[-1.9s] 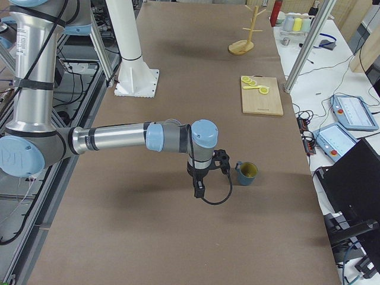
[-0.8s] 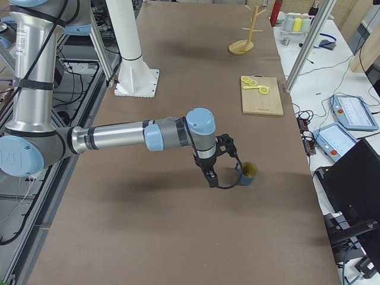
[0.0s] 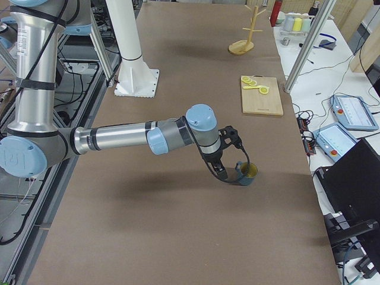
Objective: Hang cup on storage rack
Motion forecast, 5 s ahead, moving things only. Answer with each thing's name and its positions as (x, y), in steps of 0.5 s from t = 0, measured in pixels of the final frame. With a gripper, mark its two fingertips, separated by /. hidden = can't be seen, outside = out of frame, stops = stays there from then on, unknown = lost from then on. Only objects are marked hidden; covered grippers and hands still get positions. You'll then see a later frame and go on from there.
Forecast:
blue cup with yellow interior: (246, 173) (246, 173) (246, 173) (246, 173) (246, 173) (246, 173) (246, 173) (247, 173) (249, 172) (248, 166) (241, 141)
robot's right gripper: (212, 161)/(222, 178) (216, 154)/(228, 170) (224, 142)/(236, 156) (237, 149)/(248, 162) (236, 157)/(249, 167) (234, 160)/(245, 167) (235, 163)/(245, 169) (235, 166)/(243, 170) (240, 167)/(241, 168) (245, 160)/(246, 161) (245, 138)/(245, 138)

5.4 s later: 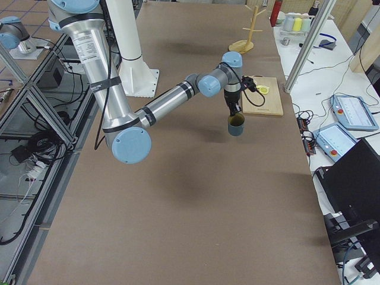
blue cup with yellow interior: (236, 124) (224, 109) (211, 93) (203, 81) (203, 77) (205, 77) (208, 78) stops
robot's left gripper: outside outside outside outside outside outside outside outside outside outside/(219, 3) (225, 7)/(220, 10)
robot's right gripper: (232, 115)/(233, 116) (218, 92)/(218, 93) (206, 80)/(206, 81) (202, 71)/(202, 71) (203, 69)/(203, 69) (207, 71)/(207, 71) (210, 69)/(209, 72) (219, 61)/(217, 69) (230, 73)/(230, 83) (242, 96)/(246, 107) (247, 129)/(254, 142)

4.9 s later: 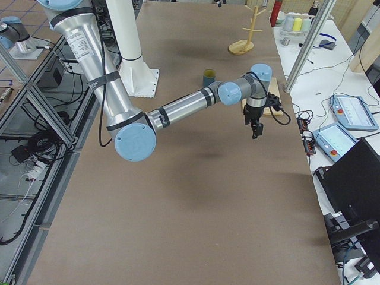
robot's left gripper: (224, 6)/(220, 9) (225, 19)/(220, 22) (219, 34)/(215, 38) (214, 50)/(209, 54) (210, 64)/(205, 69) (209, 69)/(205, 74) (210, 73)/(206, 76) (210, 75)/(207, 78) stops
robot's right gripper: (247, 125)/(254, 138) (234, 165)/(241, 183) (214, 190)/(218, 209) (210, 192)/(213, 212) stops

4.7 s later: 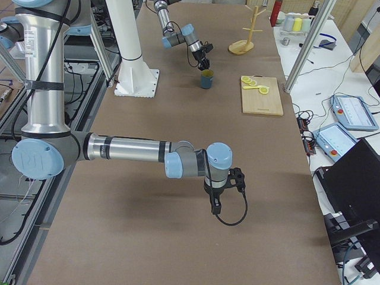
blue cup with yellow interior: (207, 79) (208, 77) (218, 69) (229, 57) (240, 41) (247, 31) (251, 25) (256, 19) (259, 15) (257, 17) (256, 18)
robot's left gripper: (210, 76)/(209, 77) (211, 76)/(210, 76) (218, 70)/(218, 70) (229, 59)/(229, 59) (236, 44)/(237, 44) (241, 38)/(241, 37) (243, 34)/(244, 34) (247, 26)/(248, 25) (251, 23)/(252, 23) (251, 25)/(251, 24) (248, 26)/(249, 26)
robot's right gripper: (210, 191)/(214, 211) (210, 191)/(214, 211) (209, 193)/(213, 213) (206, 197)/(209, 218) stops

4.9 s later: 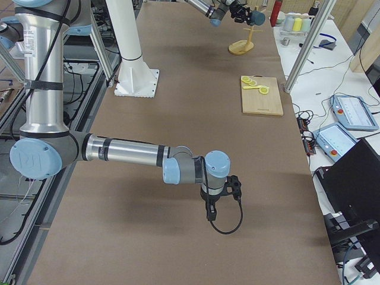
robot's left gripper: (249, 26)/(249, 26) (247, 27)/(248, 27) (247, 28)/(247, 28) (247, 28)/(247, 28) (247, 28)/(247, 28) (246, 28)/(247, 27) (246, 28)/(246, 27) (244, 29)/(247, 26) (240, 30)/(249, 21) (234, 26)/(243, 16) (224, 21)/(233, 10)

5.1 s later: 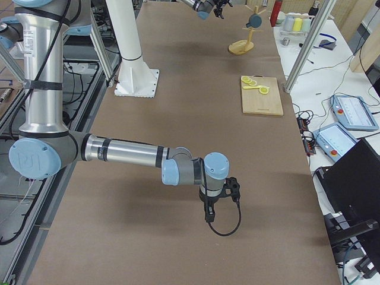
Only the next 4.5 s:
robot's left gripper: (223, 20)/(230, 9) (216, 18)/(218, 8) (217, 17)/(214, 12) (221, 12)/(216, 13) (225, 3)/(219, 9) outside outside outside outside/(208, 2) outside/(208, 2)

